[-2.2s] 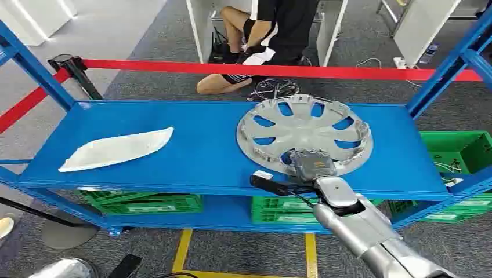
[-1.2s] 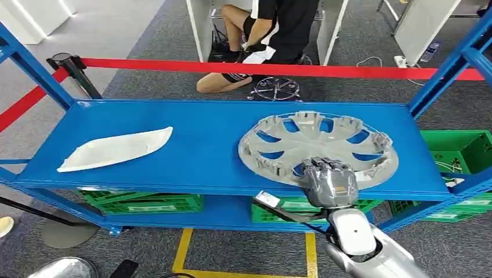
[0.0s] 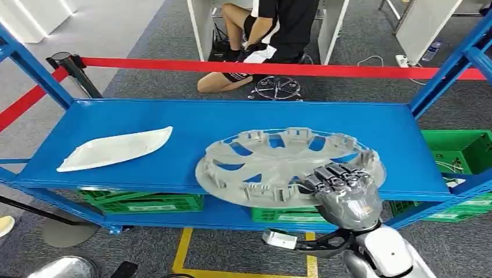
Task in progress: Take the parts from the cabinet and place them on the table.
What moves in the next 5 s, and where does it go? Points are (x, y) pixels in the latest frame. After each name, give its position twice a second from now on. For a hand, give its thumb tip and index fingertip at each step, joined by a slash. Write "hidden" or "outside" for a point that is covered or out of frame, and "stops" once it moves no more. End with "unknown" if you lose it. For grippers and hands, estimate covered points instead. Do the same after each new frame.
gray plastic hubcap: (291, 168) (301, 164) (300, 163) (300, 167) (321, 240) (354, 249) (356, 248) (349, 249) (342, 250) (341, 256) (339, 261)
right robot hand: (295, 183)/(304, 184) (315, 174)/(332, 185) (324, 173)/(347, 187) (332, 174)/(361, 192) (345, 195)/(377, 212) (352, 196)/(382, 213) (354, 197)/(383, 213) (355, 199)/(385, 215) (356, 200)/(386, 217) (368, 206)/(399, 224) (381, 211)/(411, 231)

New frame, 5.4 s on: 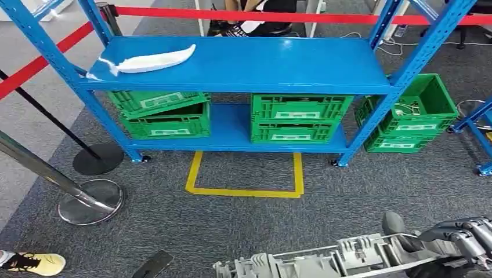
gray plastic hubcap: (338, 265) (361, 261) (384, 256) (407, 252) (404, 256) (401, 261) (392, 265) (379, 270) (374, 272) (402, 264) (371, 271)
right robot hand: (391, 216)/(421, 237) (392, 217)/(423, 238) (394, 218)/(425, 239) (396, 219)/(427, 240) (402, 219)/(434, 240) (407, 218)/(440, 241) (411, 218)/(444, 242) (414, 219)/(448, 244) (418, 219)/(452, 245) (427, 218)/(458, 244) (428, 218)/(460, 245)

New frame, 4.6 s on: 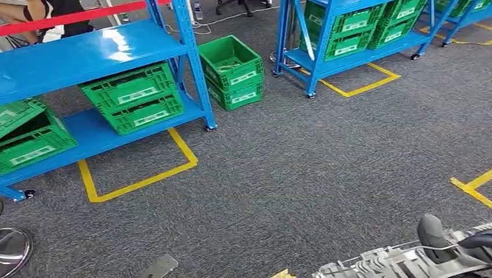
gray plastic hubcap: (407, 263) (361, 273) (374, 268) (386, 264) (392, 261) (370, 271) (393, 271) (410, 270) (414, 269) (377, 271) (408, 272)
right robot hand: (428, 217)/(460, 244) (427, 218)/(460, 246) (432, 218)/(465, 246) (436, 218)/(470, 246) (440, 218)/(474, 246) (440, 217)/(475, 245) (446, 217)/(480, 245) (450, 217)/(485, 245) (454, 216)/(488, 245) stops

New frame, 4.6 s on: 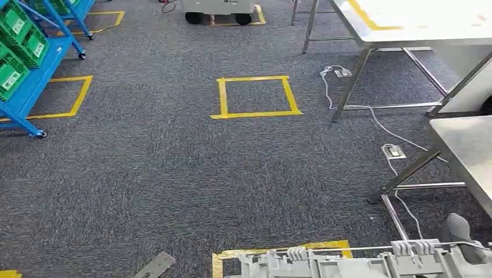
gray plastic hubcap: (365, 271) (419, 272) (415, 269) (405, 268) (381, 271) (399, 268) (397, 266) (389, 263) (400, 264) (411, 265) (406, 264)
right robot hand: (455, 217)/(489, 246) (458, 215)/(490, 243) (458, 215)/(491, 243) (459, 215)/(491, 244) (460, 216)/(491, 244) (458, 215)/(491, 243) (455, 215)/(485, 240) (452, 214)/(479, 237) (447, 213)/(477, 238) (443, 213)/(475, 240) (440, 212)/(473, 239)

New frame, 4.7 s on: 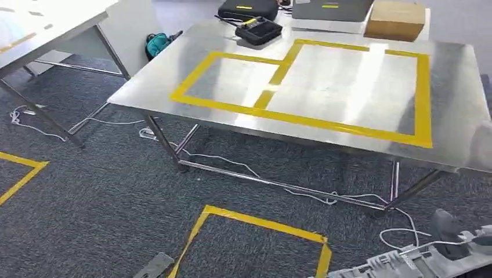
gray plastic hubcap: (415, 265) (401, 264) (386, 263) (427, 263) (404, 272) hidden (461, 257) hidden hidden hidden hidden
right robot hand: (441, 213)/(474, 240) (440, 211)/(472, 239) (438, 210)/(470, 237) (440, 209)/(478, 227) outside outside outside outside outside outside outside

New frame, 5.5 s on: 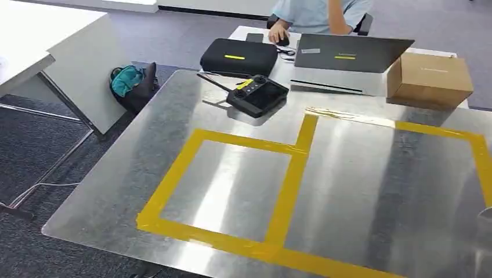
gray plastic hubcap: hidden hidden (473, 203) (279, 194) (262, 218) (316, 212) (400, 206) (419, 208) (416, 202) (409, 195) (390, 191)
right robot hand: outside outside outside (346, 188)/(360, 189) (328, 212)/(344, 200) (388, 215)/(402, 205) (473, 219)/(487, 210) outside outside (474, 215)/(490, 208) (460, 213)/(476, 210)

